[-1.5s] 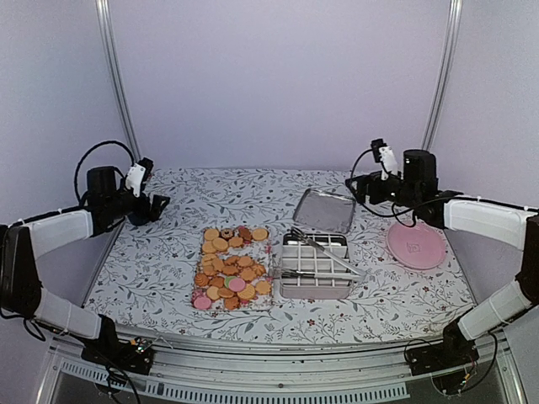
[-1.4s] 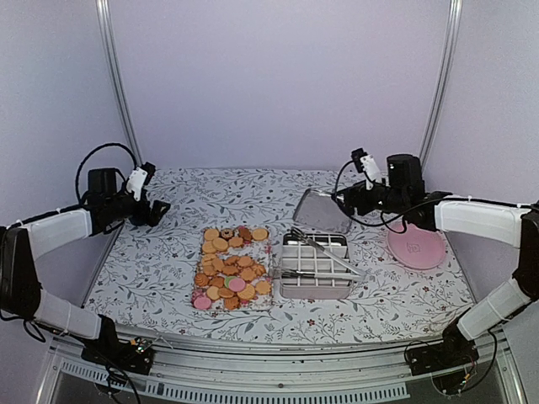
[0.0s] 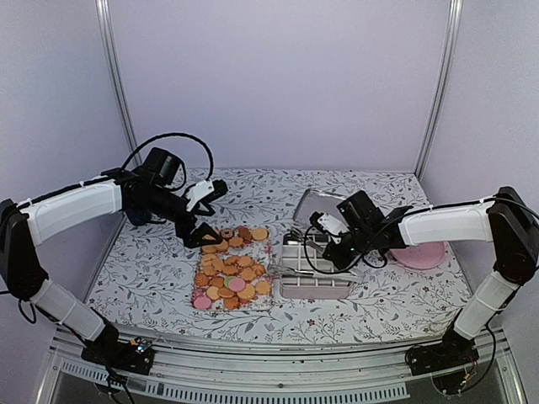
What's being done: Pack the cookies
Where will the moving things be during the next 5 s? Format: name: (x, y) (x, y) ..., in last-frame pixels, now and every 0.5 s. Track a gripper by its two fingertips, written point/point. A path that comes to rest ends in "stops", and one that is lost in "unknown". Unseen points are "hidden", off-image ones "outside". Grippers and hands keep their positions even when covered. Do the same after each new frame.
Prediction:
metal tongs with white handles: (317, 258) (303, 246) (277, 237) (275, 235) (283, 230) (280, 214) (267, 188) (269, 183) (272, 179) (269, 175) (267, 172)
robot's left gripper: (214, 215)/(221, 241) (233, 221)/(230, 249) (235, 245)/(230, 261) (233, 252)/(232, 259) (234, 255)/(234, 255) (235, 211)/(235, 211) (235, 202)/(235, 202) (232, 197)/(232, 197) (232, 197)/(232, 197) (231, 196)/(231, 196) (228, 193)/(228, 193)
robot's right gripper: (325, 256)/(326, 255) (311, 239)/(312, 238) (285, 227)/(286, 226) (279, 226)/(280, 225) (266, 229)/(285, 207) (314, 153)/(335, 143) (301, 169)/(311, 160) (323, 156)/(334, 153) (293, 170)/(301, 167) (279, 167)/(284, 166) (280, 165)/(280, 165)

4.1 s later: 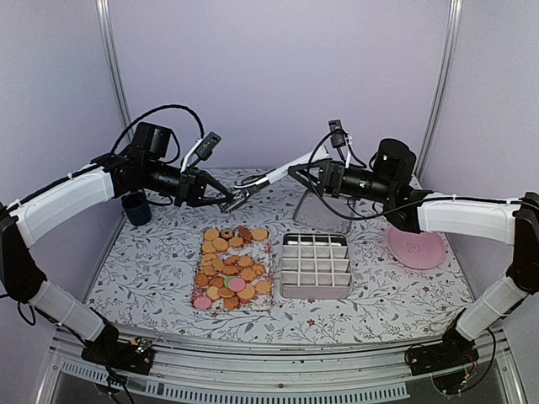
metal tongs with white handles: (273, 178) (268, 175) (267, 172) (266, 169) (264, 167) (261, 165) (256, 172) (255, 194) (228, 205) (221, 211) (217, 215)
robot's left gripper: (232, 197)/(232, 197) (230, 195)/(230, 195) (228, 192)/(228, 192) (227, 191)/(227, 191) (227, 191)/(227, 191) (227, 190)/(227, 190) (224, 190)/(224, 193) (192, 190)/(200, 198) (156, 203)/(167, 211) (149, 208)/(160, 216) (149, 209)/(160, 217)
robot's right gripper: (290, 171)/(297, 168) (277, 167)/(282, 166) (286, 166)/(284, 165) (279, 160)/(275, 161) (271, 161)/(269, 160) (268, 155)/(266, 155) (260, 161)/(260, 160) (253, 184)/(260, 181) (223, 198)/(233, 191) (215, 206)/(226, 199) (211, 215)/(221, 208)

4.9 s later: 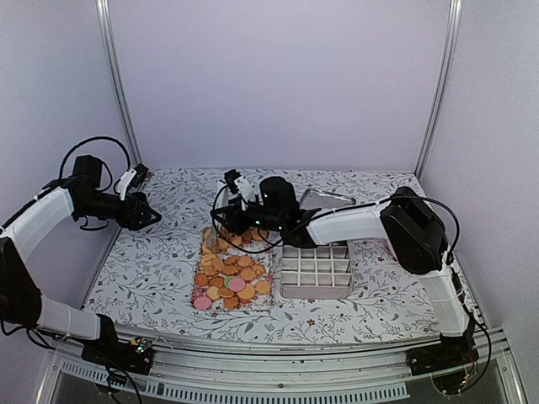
metal tongs with white handles: (217, 215) (219, 214) (222, 203) (221, 207) (218, 215) (217, 220) (216, 223) (225, 217) (234, 213) (252, 208) (281, 199)
round golden cookie: (220, 244) (220, 244) (220, 244) (220, 245) (220, 246) (219, 245) (218, 243) (225, 237) (232, 233) (247, 230) (273, 225)
robot's right gripper: (212, 214)/(221, 207) (213, 213)/(221, 207) (214, 195)/(222, 189) (215, 206)/(222, 201) (211, 213)/(221, 206) (207, 219)/(218, 210) (207, 218)/(215, 211) (217, 214)/(224, 208) (225, 210)/(231, 206) (226, 204)/(232, 200) (255, 183)/(261, 179)

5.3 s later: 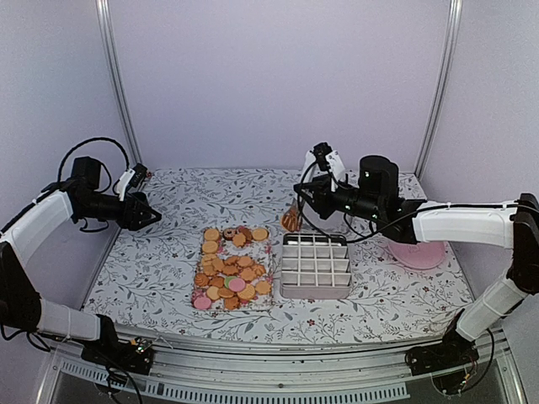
metal tongs with white handles: (300, 193) (299, 205) (297, 208) (296, 206) (296, 202) (275, 208) (245, 217) (232, 225) stops
round golden cookie: (290, 222) (292, 235) (293, 236) (291, 237) (290, 240) (290, 242) (290, 242) (290, 242) (290, 242) hidden hidden
orange swirl cookie: (201, 279) (201, 279) (201, 279) (201, 279) (201, 279) (201, 279) (201, 279) (201, 279) (201, 279) (200, 282) (197, 290)
robot's right gripper: (295, 188)/(300, 184) (293, 205)/(298, 201) (293, 202)/(297, 197) (291, 205)/(296, 200) (289, 199)/(295, 193) (286, 196)/(292, 191) (235, 211)/(242, 203) (223, 222)/(231, 214) (224, 222)/(234, 213) (227, 228)/(234, 221) (227, 218)/(233, 213)

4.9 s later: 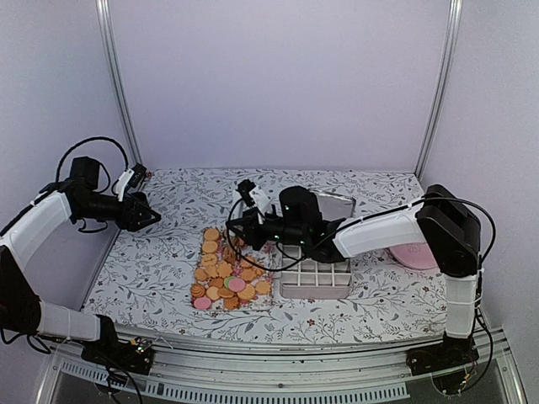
metal tongs with white handles: (234, 228) (233, 223) (232, 222) (231, 228) (230, 232) (230, 231) (229, 233) (231, 238) (231, 238) (244, 226) (280, 205)
flower-shaped orange cookie: (225, 269) (225, 269) (225, 269) (225, 269) (225, 269) (225, 269) (225, 269) (228, 269) (230, 269) (237, 262) (269, 244)
robot's right gripper: (227, 224)/(234, 219) (228, 214)/(233, 209) (224, 219)/(231, 213) (224, 231)/(230, 225) (224, 227)/(230, 221) (224, 227)/(231, 220) (219, 232)/(226, 224) (223, 238)/(232, 227) (226, 234)/(233, 226) (239, 218)/(246, 213) (273, 197)/(280, 193)

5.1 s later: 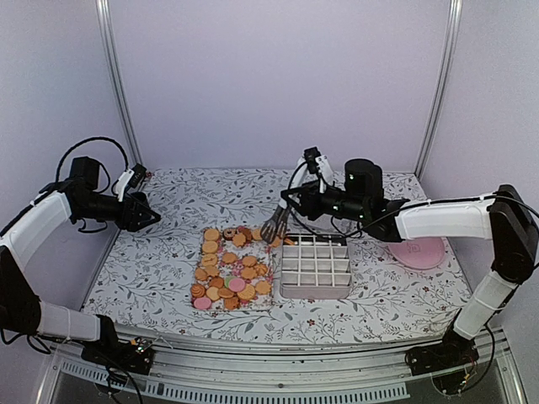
metal tongs with white handles: (286, 202) (311, 208) (312, 205) (311, 206) (308, 207) (307, 207) (312, 205) (315, 203) (316, 208) (314, 209) (320, 206)
flower-shaped orange cookie: (275, 241) (300, 242) (305, 239) (305, 239) (305, 239) (307, 239) (309, 238) (311, 238) stops
robot's right gripper: (283, 194)/(290, 190) (308, 198)/(316, 195) (312, 195)/(321, 192) (312, 194)/(325, 189) (314, 190)/(325, 186) (296, 200)/(309, 194) (305, 195)/(314, 191) (312, 192)/(319, 190) (310, 198)/(320, 195) stops

